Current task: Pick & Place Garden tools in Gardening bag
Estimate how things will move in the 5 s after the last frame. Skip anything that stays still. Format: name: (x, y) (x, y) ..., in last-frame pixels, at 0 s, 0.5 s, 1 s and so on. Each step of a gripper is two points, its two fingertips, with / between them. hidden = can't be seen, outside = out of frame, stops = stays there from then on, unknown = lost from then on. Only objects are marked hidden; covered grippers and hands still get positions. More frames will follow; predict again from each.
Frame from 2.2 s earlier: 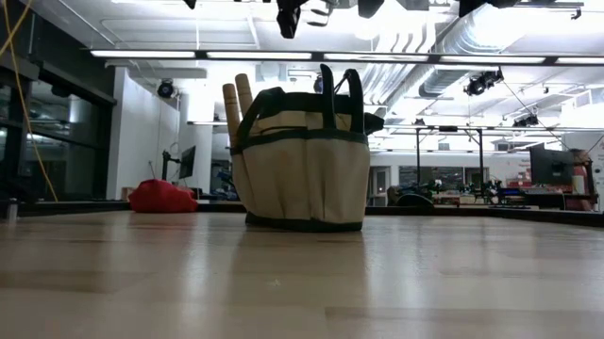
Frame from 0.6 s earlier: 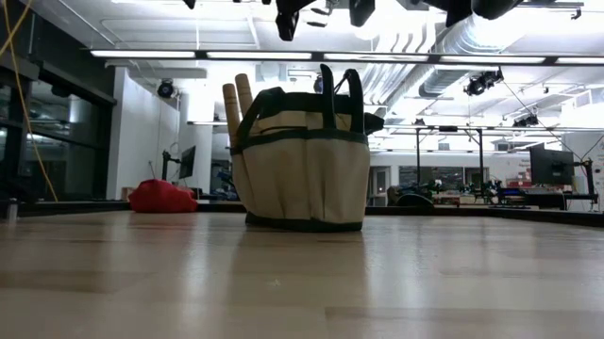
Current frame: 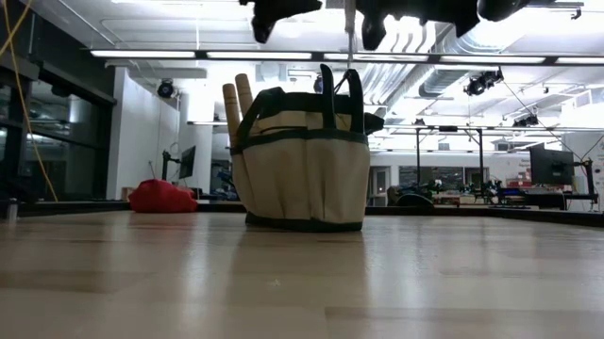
wooden-handled garden tool: (350, 40) (353, 81) (346, 94) (347, 92) (351, 92) (349, 96) (345, 108) (343, 123) (346, 127) (349, 132) hidden
robot's left gripper: (320, 3)/outside (302, 6)/outside stops
robot's right gripper: outside (346, 23)/(343, 27) (336, 42)/(332, 45) (340, 37)/(337, 40) (347, 45)/(342, 48) (338, 52)/(333, 54) (333, 60)/(328, 62) (325, 80)/(321, 82) (328, 84)/(325, 87) (333, 85)/(330, 89) (341, 83)/(337, 88)

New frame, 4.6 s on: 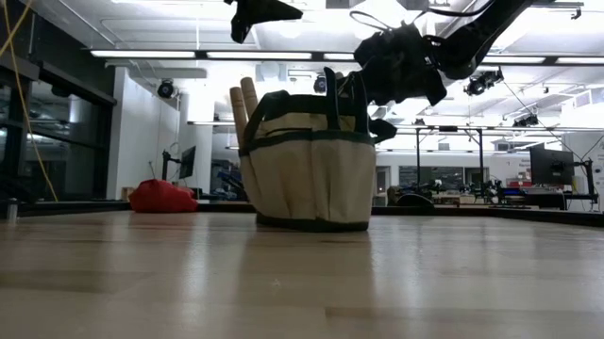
wooden-handled garden tool: (350, 133) hidden hidden hidden hidden hidden hidden (359, 149) (359, 150) stops
robot's right gripper: (334, 85)/(330, 89) (341, 84)/(338, 89) (336, 92)/(333, 97) (328, 79)/(325, 84) (325, 78)/(322, 83) (326, 77)/(322, 84) (338, 53)/(335, 60) (378, 86)/(378, 87) (370, 93)/(370, 93) stops

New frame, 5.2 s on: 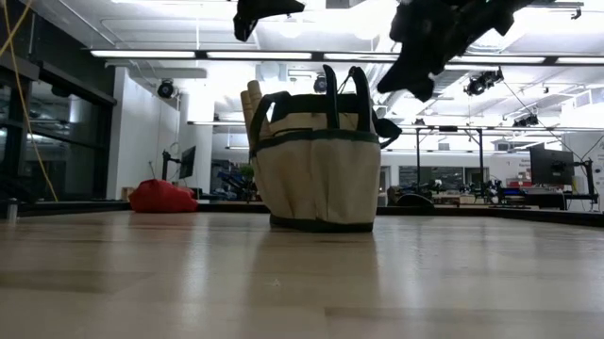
robot's left gripper: (302, 6)/outside (298, 11)/outside (295, 5)/outside (278, 18)/outside (269, 29)/(261, 7) (269, 29)/(260, 8) (269, 30)/(260, 9) (269, 30)/(261, 9) (269, 31)/(261, 9) (270, 31)/(261, 10) (259, 23)/(253, 5)
robot's right gripper: (378, 89)/(378, 89) (491, 51)/(491, 52) outside outside outside outside outside outside outside outside outside/(490, 28)

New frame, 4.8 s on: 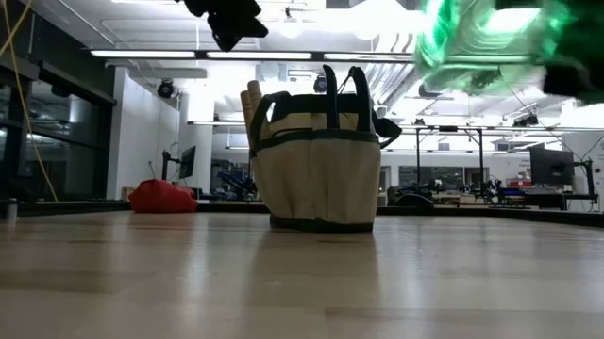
green spray bottle: (505, 36) (417, 0) (352, 12) (310, 38) (305, 75) (309, 88) (312, 94) (311, 97) stops
robot's left gripper: (266, 30)/(259, 10) (253, 9)/outside (247, 16)/outside (235, 26)/(229, 9) (230, 25)/(223, 8) (229, 26)/(223, 8) (225, 30)/(218, 13) (225, 30)/(218, 13) (224, 27)/(216, 9) stops
robot's right gripper: outside/(597, 85) outside (324, 14)/(328, 34) (299, 39)/(310, 55) (300, 80)/(314, 93) (301, 101)/(316, 113) (309, 105)/(324, 117) (307, 104)/(329, 120) (310, 94)/(333, 112) (329, 71)/(346, 85) (311, 41)/(311, 41)

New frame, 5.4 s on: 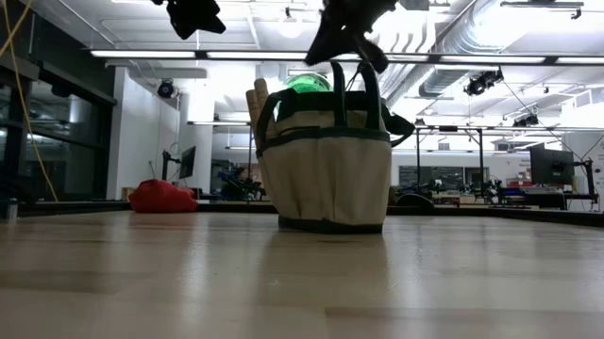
robot's left gripper: (223, 28)/(217, 11) (222, 28)/(217, 11) (222, 28)/(217, 11) (222, 28)/(218, 10) (222, 28)/(218, 10) (222, 28)/(218, 10) (223, 33)/(222, 17) (227, 34)/(227, 18) (226, 43)/(232, 31) (212, 77)/(226, 70) (170, 140)/(191, 143)
robot's right gripper: (308, 63)/(308, 63) (309, 87)/(310, 87) (309, 88)/(309, 89) (305, 107)/(305, 107) (311, 108)/(311, 108) (323, 109)/(323, 109) (322, 133)/(322, 133) (321, 157)/(321, 157) (334, 93)/(334, 93) (384, 61)/(385, 69) (401, 69)/(409, 85)

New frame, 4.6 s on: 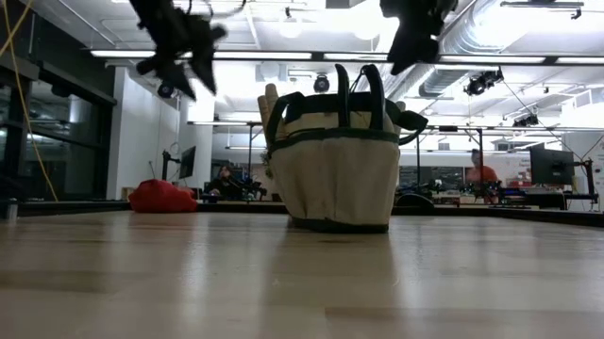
red cloth bundle: (161, 197) (161, 197) (161, 197) (158, 198) (170, 189) (226, 98) (280, 54) (316, 55) (322, 83) (316, 106) (316, 105)
robot's left gripper: (202, 92)/(219, 86) (165, 150)/(185, 154) (152, 182)/(170, 189) (148, 195)/(159, 199) (160, 190)/(161, 190) (215, 109)/(215, 108) (277, 59)/(277, 58) (315, 74)/(314, 75) (322, 108)/(321, 109) (309, 127)/(307, 128) (319, 119)/(305, 128)
robot's right gripper: (390, 61)/(392, 72) (402, 71)/(410, 86) (401, 76)/(413, 89) (400, 79)/(415, 90) (400, 77)/(414, 89) (397, 72)/(409, 84) (391, 69)/(404, 83) (389, 68)/(403, 82) (396, 71)/(409, 84) stops

